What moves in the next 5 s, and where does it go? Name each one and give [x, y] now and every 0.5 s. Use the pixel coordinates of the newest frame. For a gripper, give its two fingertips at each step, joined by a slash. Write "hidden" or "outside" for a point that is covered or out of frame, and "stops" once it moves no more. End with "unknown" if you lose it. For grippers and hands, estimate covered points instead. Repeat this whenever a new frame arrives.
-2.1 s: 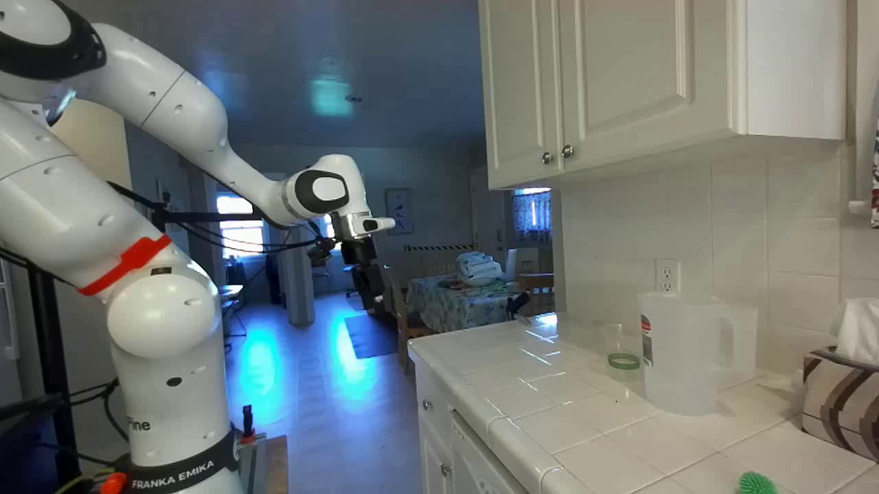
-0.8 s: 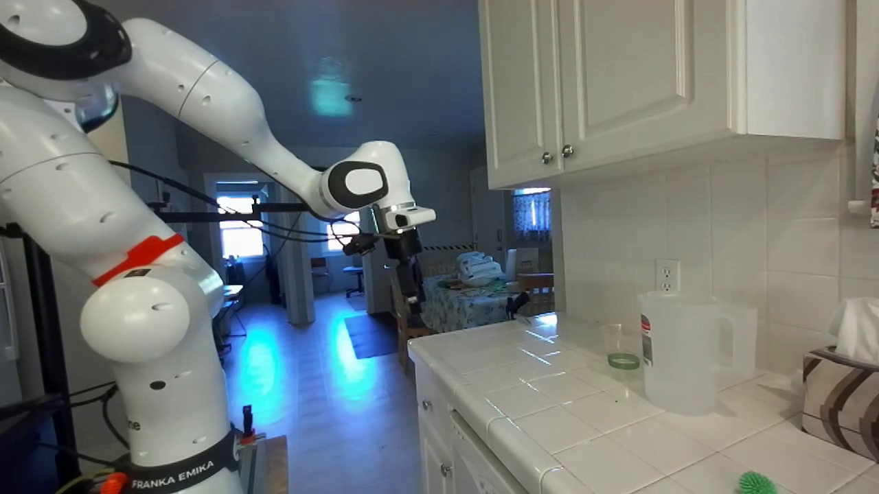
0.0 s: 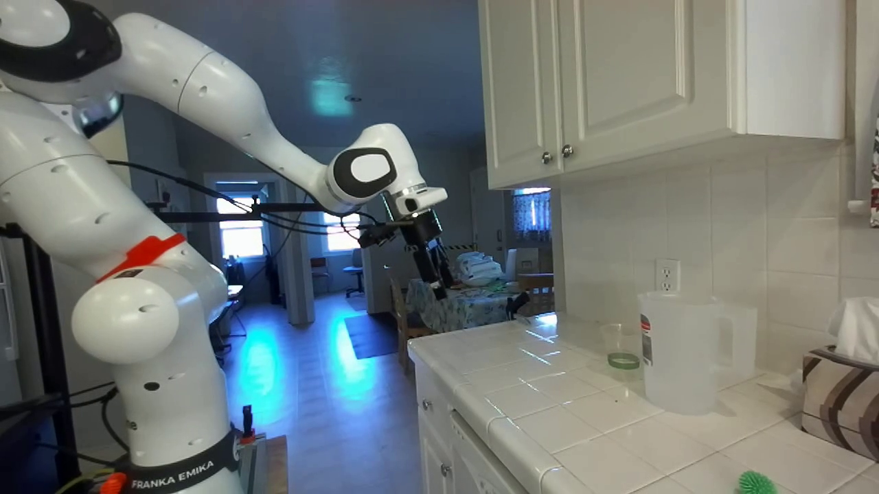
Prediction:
gripper: [444, 296]/[451, 284] [461, 287]/[472, 273] [505, 280]/[511, 263] [532, 289]/[532, 272] [531, 288]/[531, 271] [531, 288]/[531, 271] [531, 288]/[531, 271] [531, 288]/[532, 271] [569, 283]/[571, 263] [599, 279]/[591, 260] [599, 280]/[591, 261]

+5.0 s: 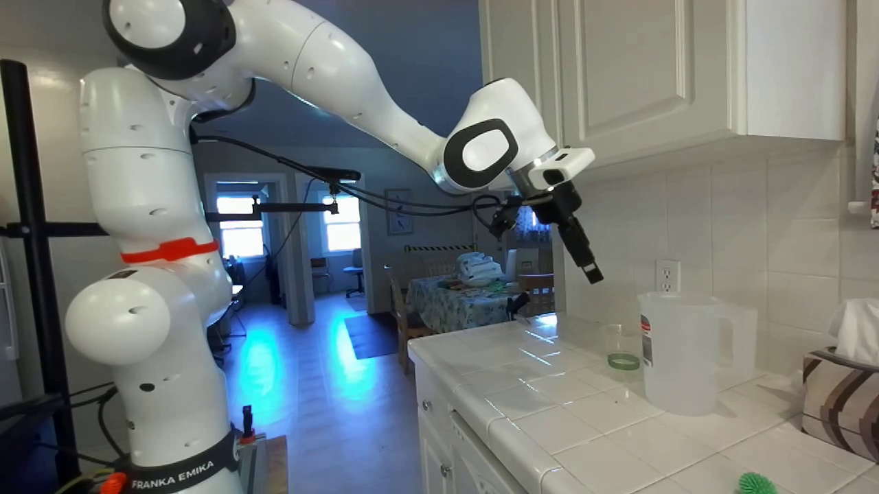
translucent plastic pitcher: [691, 351] [691, 351] [691, 351] [691, 351] [691, 351] [691, 351] [691, 351] [691, 351] [693, 350] [694, 349] [710, 344]
gripper: [599, 280]/[591, 261] [615, 281]/[605, 262] [627, 286]/[612, 267] [661, 294]/[644, 275] [676, 299]/[659, 278] [686, 310]/[670, 287] [690, 321]/[675, 298] [689, 325]/[680, 311] [688, 321]/[687, 320] [693, 323]/[692, 321] [718, 312]/[717, 311]

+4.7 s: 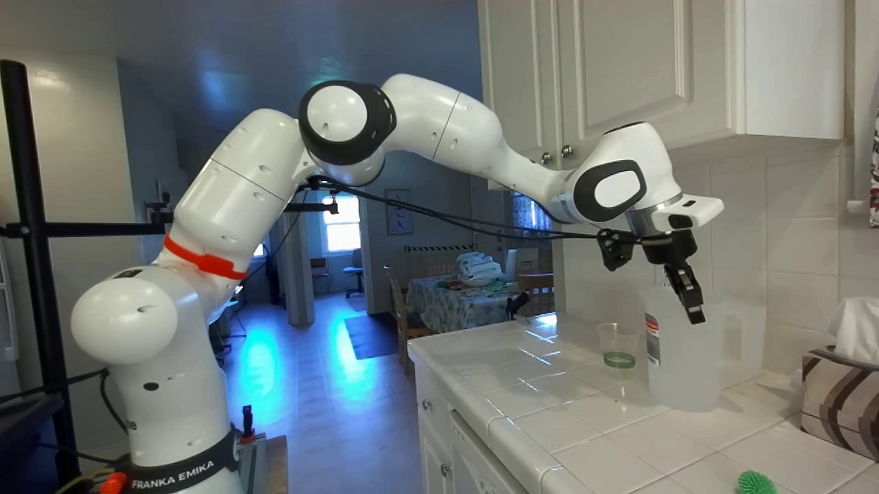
translucent plastic pitcher: [695, 349] [715, 341] [711, 333] [709, 323] [706, 318] [703, 318] [705, 318] [711, 314] stops
gripper: [700, 323]/[699, 322] [720, 305]/[719, 304] [708, 294]/[707, 294] [704, 282]/[703, 281] [698, 276]/[697, 276] [692, 277]/[691, 277] [693, 278]/[692, 278] [696, 273]/[695, 273] stops

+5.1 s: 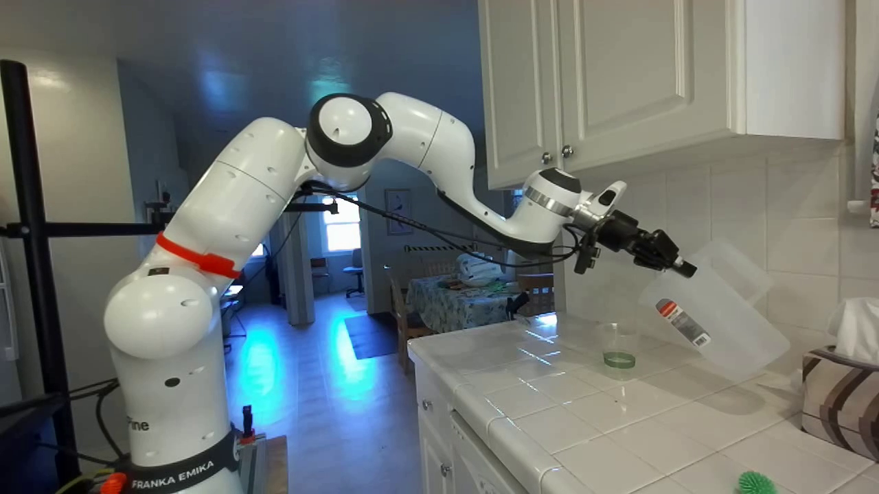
translucent plastic pitcher: [716, 313] [716, 312] [714, 310] [710, 305] [706, 301] [698, 302] [693, 302] [691, 301] [688, 301] [688, 297] [689, 293]
gripper: [694, 271]/[693, 272] [689, 273]/[688, 274] [690, 267]/[688, 268] [681, 266]/[680, 267] [678, 262]/[677, 263] [668, 267]/[667, 268] [661, 265]/[661, 266] [659, 264]/[659, 265] [654, 267]/[654, 268] [655, 261]/[654, 262] [652, 256]/[652, 257]

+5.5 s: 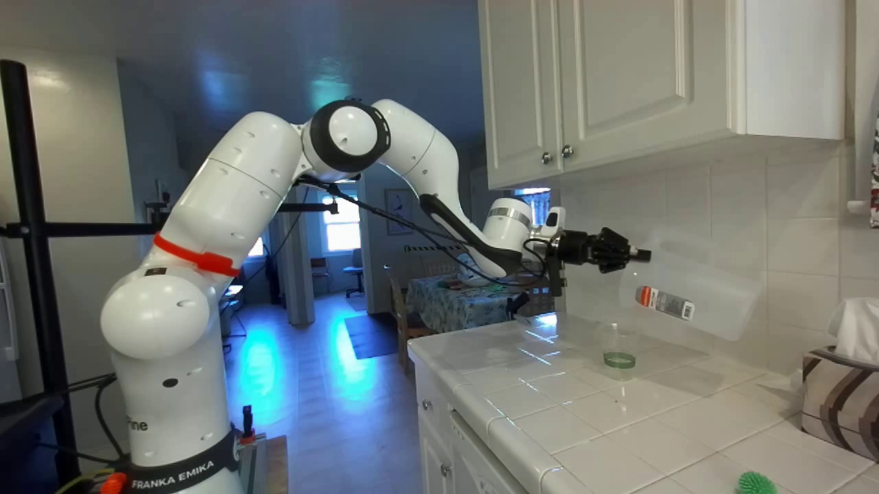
translucent plastic pitcher: [689, 288] [689, 287] [688, 287] [683, 287] [682, 288] [676, 292] [674, 291] [674, 286] [673, 282] stops
gripper: [650, 255]/[650, 256] [651, 254]/[650, 256] [648, 255]/[648, 256] [643, 257]/[643, 259] [643, 258]/[643, 259] [637, 265]/[637, 267] [635, 264]/[635, 266] [633, 260]/[633, 261] [632, 258]/[632, 260] stops

